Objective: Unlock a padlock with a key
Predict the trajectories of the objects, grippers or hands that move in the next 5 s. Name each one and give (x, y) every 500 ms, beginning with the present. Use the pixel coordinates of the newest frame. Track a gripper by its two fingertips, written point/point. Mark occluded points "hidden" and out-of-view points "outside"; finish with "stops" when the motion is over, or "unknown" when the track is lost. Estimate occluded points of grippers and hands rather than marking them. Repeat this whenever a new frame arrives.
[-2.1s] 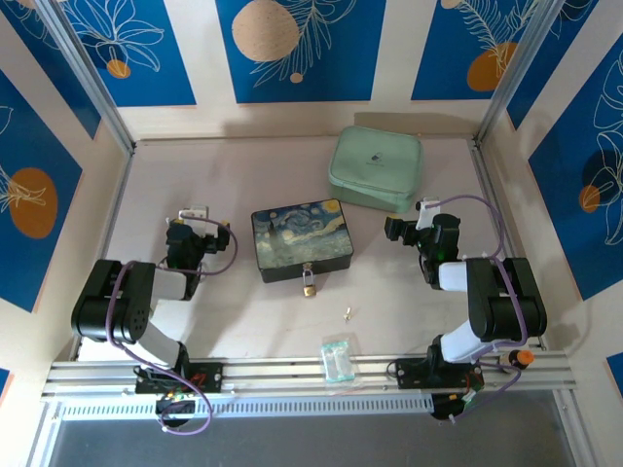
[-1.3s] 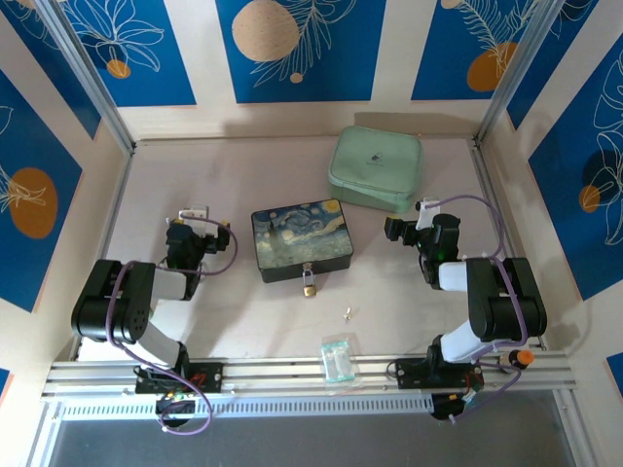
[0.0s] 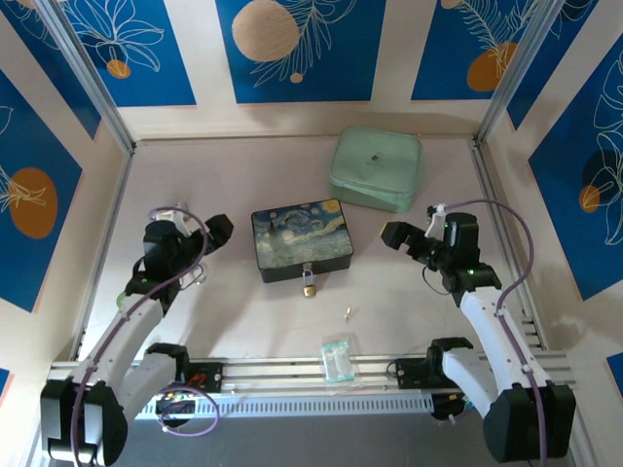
left gripper: (226, 217)/(221, 215) (269, 260)/(264, 257) (285, 277)/(280, 273) (298, 281)/(294, 277) (299, 278)/(294, 275) (299, 277)/(294, 274) (299, 277)/(295, 274) (300, 277)/(295, 273) (309, 276)/(304, 271) (315, 277)/(310, 271) (320, 278)/(316, 272)
right gripper: (381, 233)/(385, 226) (347, 281)/(349, 274) (341, 311)/(344, 301) (337, 316)/(339, 303) (340, 320)/(341, 305) (342, 321)/(342, 307) (343, 320)/(343, 307) (344, 319)/(344, 308) (347, 316)/(346, 309) (345, 311)/(344, 306) (342, 306)/(340, 301)

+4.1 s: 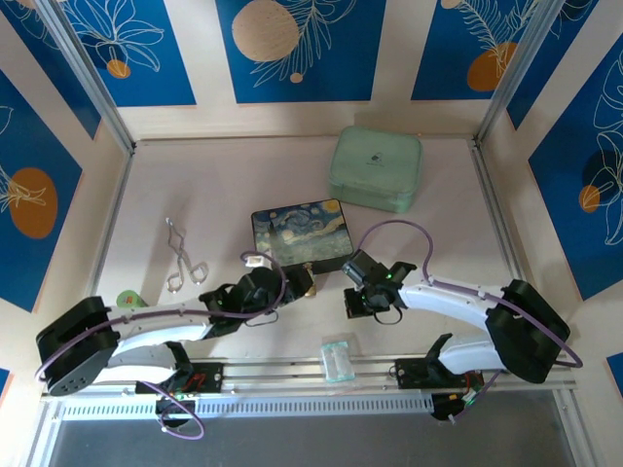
right gripper: (348, 315)/(347, 309) (345, 310)/(343, 305) (342, 306)/(340, 300) (347, 311)/(352, 306) (351, 315)/(364, 311) (349, 315)/(359, 311) (346, 315)/(354, 311) (344, 314)/(349, 311) (343, 311)/(343, 307) (333, 305)/(331, 300) (327, 302)/(325, 297)

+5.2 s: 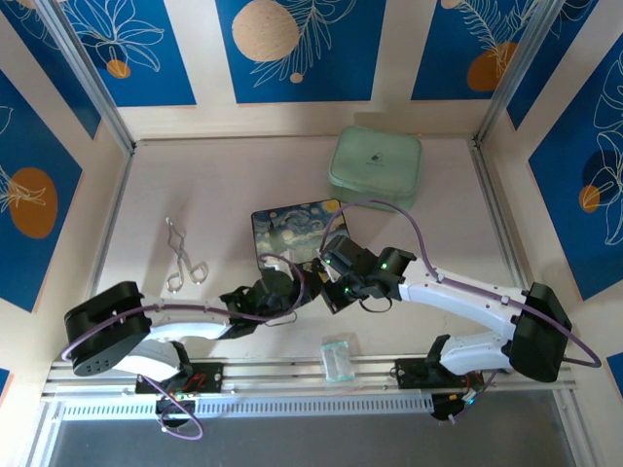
small metal key: hidden hidden (313, 259) (311, 261) (311, 260) (312, 259) (312, 259) (317, 260) (322, 263) (331, 276) (339, 286)
left gripper: (321, 277)/(317, 272) (320, 276)/(312, 268) (313, 254)/(308, 247) (314, 243)/(311, 238) (315, 242)/(311, 237) (315, 241)/(311, 236) (315, 239)/(311, 234) (314, 238)/(293, 241) (313, 241)/(279, 249) (309, 262)/(279, 261) (309, 277)/(282, 273)
right gripper: (326, 302)/(324, 297) (316, 292)/(315, 287) (315, 261)/(316, 257) (312, 261)/(313, 257) (313, 260)/(314, 256) (314, 259)/(314, 256) (314, 259)/(314, 255) (318, 260)/(319, 257) (323, 264)/(324, 261) (332, 278)/(333, 274) (340, 288)/(341, 284)

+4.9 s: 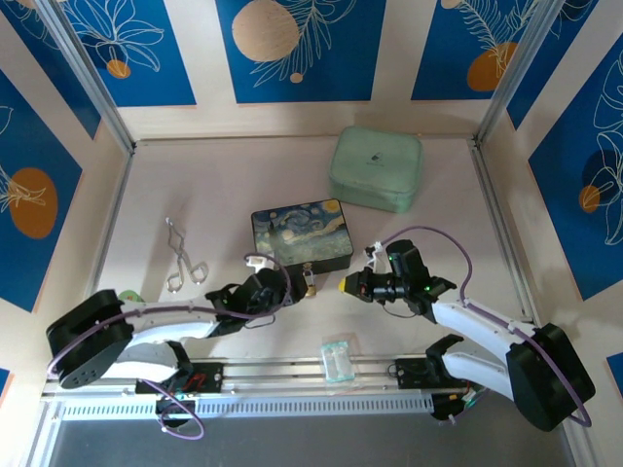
small metal key: (338, 286) (345, 287) (347, 288) (343, 290) (339, 292) (336, 290) (333, 286) (331, 284) (332, 282) (337, 277) (344, 274)
left gripper: (306, 276)/(279, 270) (321, 282)/(294, 281) (323, 284)/(299, 286) (322, 283)/(301, 288) (321, 282)/(304, 289) (322, 277)/(307, 287) (324, 273)/(311, 284) stops
right gripper: (339, 288)/(340, 284) (346, 290)/(347, 286) (348, 291)/(349, 287) (343, 293)/(345, 289) (339, 295)/(341, 291) (336, 293)/(338, 289) (333, 289)/(335, 285) (332, 287)/(334, 283) (333, 285)/(335, 281) (338, 280)/(340, 276) (345, 277)/(347, 273)

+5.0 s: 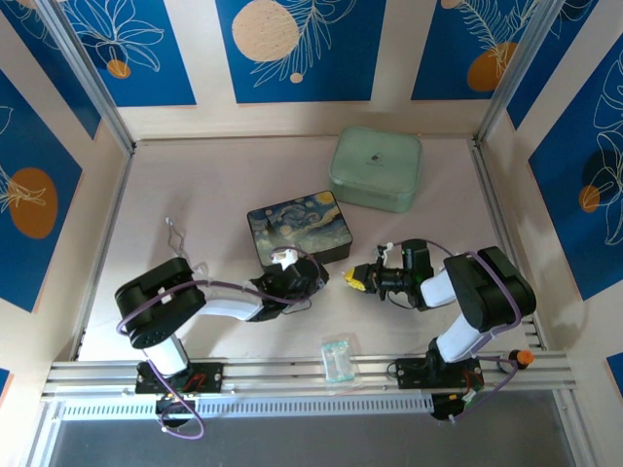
small metal key: (344, 274) (344, 272) (343, 271) (340, 274) (339, 278) (336, 275) (336, 271) (334, 270) (332, 270) (329, 270) (326, 268)
Starry Night tin box: (300, 234) (301, 233) (303, 232) (303, 232) (301, 228) (302, 227) (300, 224) (299, 224) (297, 223) (294, 223) (293, 221)
left gripper: (325, 270)/(313, 282) (328, 269)/(316, 281) (329, 268)/(317, 279) (329, 268)/(317, 279) (330, 265)/(318, 276) (332, 263)/(320, 274) (331, 261)/(319, 272) (330, 260)/(318, 272) (327, 259)/(316, 270) (324, 259)/(313, 269) (322, 255)/(311, 266)
right gripper: (345, 277)/(347, 273) (345, 275)/(347, 271) (344, 274)/(346, 270) (341, 277)/(342, 273) (340, 281)/(342, 277) (337, 278)/(339, 274) (337, 273)/(339, 270) (335, 273)/(337, 269) (333, 273)/(334, 269) (330, 273)/(332, 269) (326, 271)/(328, 267)

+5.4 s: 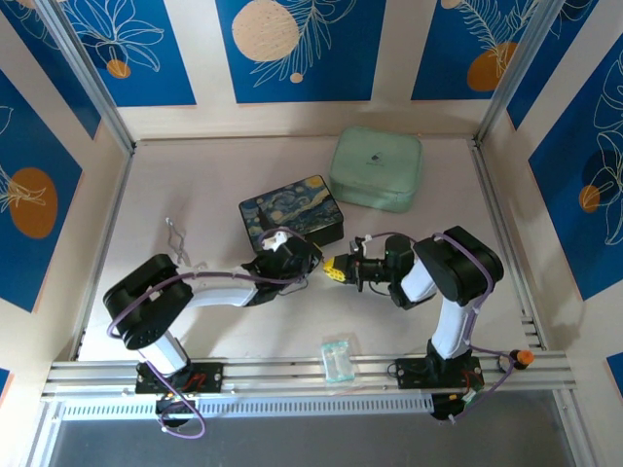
small metal key: (323, 266) (327, 264) (331, 265) (335, 268) (338, 269) (336, 266) (333, 262) (338, 260) (345, 260) stops
brass padlock: (315, 257) (317, 256) (320, 257) hidden (322, 254) (321, 253) (320, 254) (322, 255) (329, 256) (333, 257) (338, 257)
Starry Night tin box: (291, 219) (293, 219) (299, 220) (311, 222) (309, 222) (308, 221) (307, 222) (309, 222) (316, 222) (321, 222) (326, 223)
left gripper: (321, 252)/(311, 263) (323, 252)/(312, 263) (327, 255)/(317, 265) (333, 256)/(322, 266) (328, 251)/(317, 261) (327, 251)/(316, 260) (325, 251)/(315, 261) (327, 253)/(317, 262) (334, 255)/(323, 264) (338, 255)/(328, 264) (343, 255)/(333, 264)
right gripper: (323, 269)/(325, 265) (327, 268)/(329, 264) (332, 268)/(334, 264) (335, 270)/(337, 266) (339, 271)/(341, 268) (337, 269)/(339, 265) (333, 266)/(336, 262) (338, 264)/(341, 260) (345, 263)/(348, 259) stops

